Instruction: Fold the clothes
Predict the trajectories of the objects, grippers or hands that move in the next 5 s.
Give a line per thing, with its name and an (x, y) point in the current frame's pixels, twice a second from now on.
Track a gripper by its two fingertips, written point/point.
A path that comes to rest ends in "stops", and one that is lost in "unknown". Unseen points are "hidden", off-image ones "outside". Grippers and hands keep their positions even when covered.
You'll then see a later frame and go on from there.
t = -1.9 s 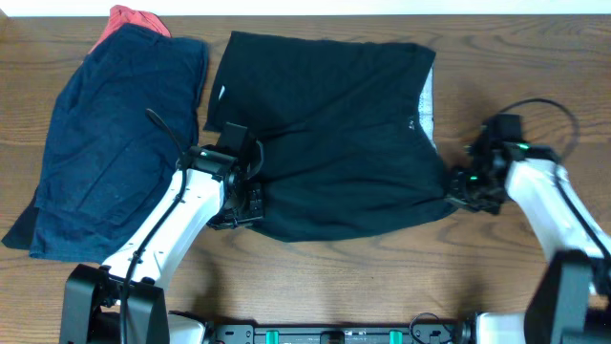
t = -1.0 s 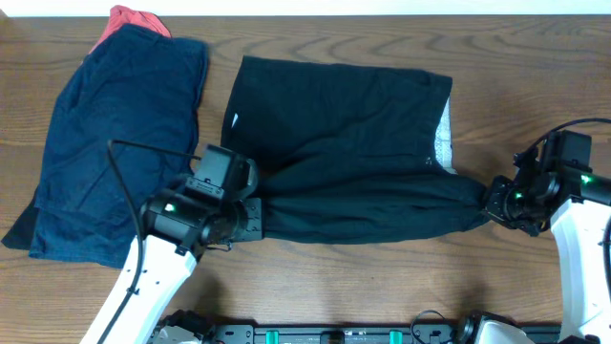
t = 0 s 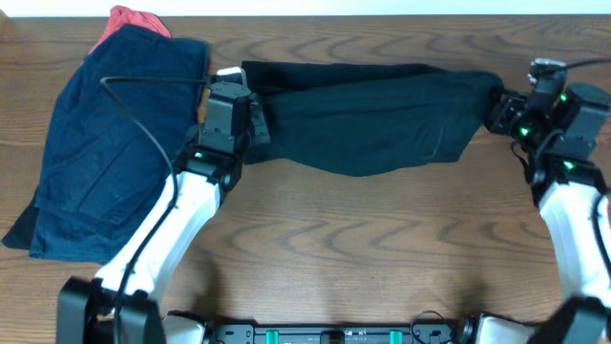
black shorts: (363, 117) (357, 116) (353, 114) (349, 114) (346, 114) (346, 114) (346, 114) (346, 114) (346, 114) (347, 114) (357, 121)
robot's left gripper: (247, 106)/(248, 106) (244, 108)/(245, 108) (221, 110)/(263, 102) (213, 124)/(257, 117) (232, 146)/(276, 146) (230, 100)/(274, 103) (244, 112)/(274, 115) (247, 120)/(273, 122) (254, 124)/(279, 127) stops
robot's right gripper: (491, 88)/(491, 88) (460, 77)/(460, 77) (430, 65)/(465, 66) (423, 87)/(459, 92) (423, 102)/(458, 105) (422, 112)/(454, 115) (427, 110)/(451, 111) (433, 109)/(459, 113) (436, 110)/(463, 115) (433, 106)/(446, 109) (440, 112)/(440, 112)

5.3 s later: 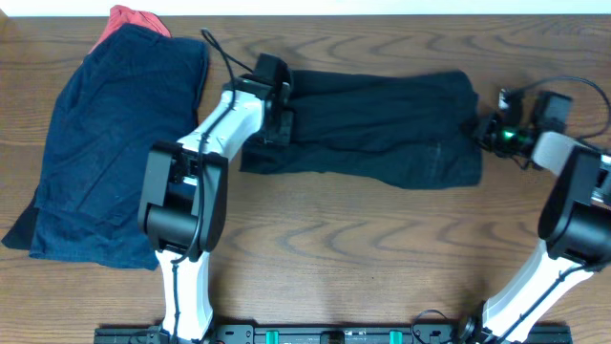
black shorts: (365, 127) (385, 132) (351, 133) (324, 132) (321, 132) (311, 131) (305, 129) (305, 131) (305, 134) stops
robot's left gripper: (267, 135)/(287, 138) (288, 143)/(305, 147) (289, 141)/(305, 145) (272, 143)/(311, 153) (252, 122)/(297, 129) (209, 113)/(255, 110) (199, 111)/(246, 107) (186, 108)/(232, 101) (170, 109)/(216, 100) stops
robot's right gripper: (468, 130)/(468, 130) (481, 104)/(481, 104) (374, 103)/(374, 103) (334, 102)/(334, 102) (333, 95)/(333, 95) (290, 107)/(294, 106) (280, 107)/(317, 99) (304, 129)/(304, 129) (271, 168)/(271, 168) (280, 86)/(281, 85) (266, 110)/(266, 110)

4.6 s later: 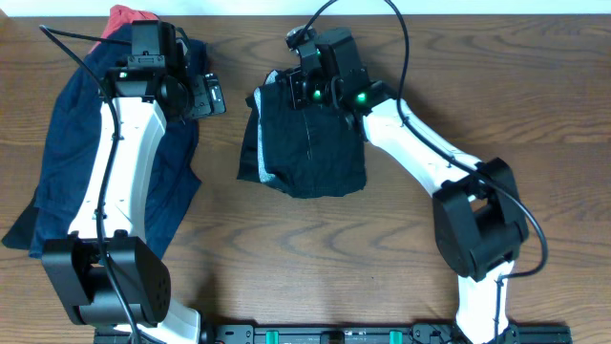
black shorts: (305, 135) (305, 136) (306, 136) (313, 129) (321, 121) (387, 98) (471, 67) (485, 58) (495, 58) (511, 60) (518, 61)
robot's right gripper: (278, 81)/(280, 81) (265, 111)/(266, 111) (298, 93)/(314, 90) (288, 137)/(309, 117) (305, 137)/(326, 118) (384, 91)/(416, 93) (474, 54)/(498, 72) (482, 41)/(508, 64) (491, 44)/(520, 66) (505, 47)/(534, 69) (510, 48)/(541, 69)

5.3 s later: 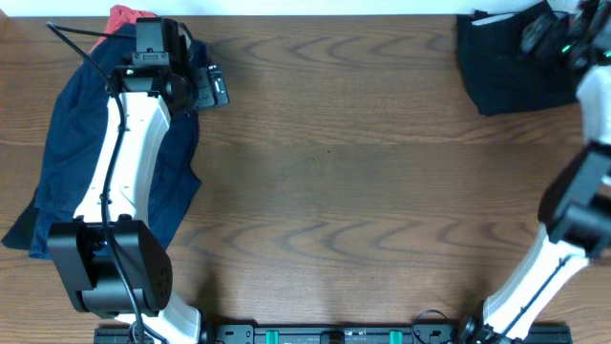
robot's left gripper: (177, 99)/(222, 90) (180, 94)/(233, 90) (181, 127)/(240, 128) (197, 177)/(251, 174) (201, 184)/(253, 181) (200, 187)/(252, 184) (175, 184)/(228, 177) (143, 165)/(192, 151) (141, 197)/(187, 182) (142, 204)/(188, 189) (142, 204)/(188, 189)
robot's right gripper: (538, 18)/(577, 38) (577, 23)/outside (550, 76)/outside (492, 114)/(543, 125) (479, 123)/(524, 135) stops

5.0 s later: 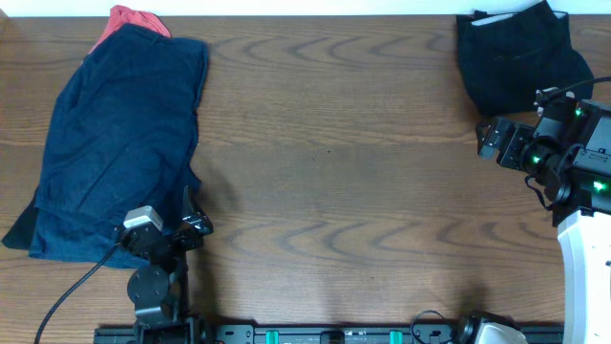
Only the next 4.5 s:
robot's right gripper: (478, 125)/(523, 137) (478, 125)/(523, 137) (468, 124)/(522, 126) (444, 175)/(497, 167) (432, 195)/(483, 186) stops

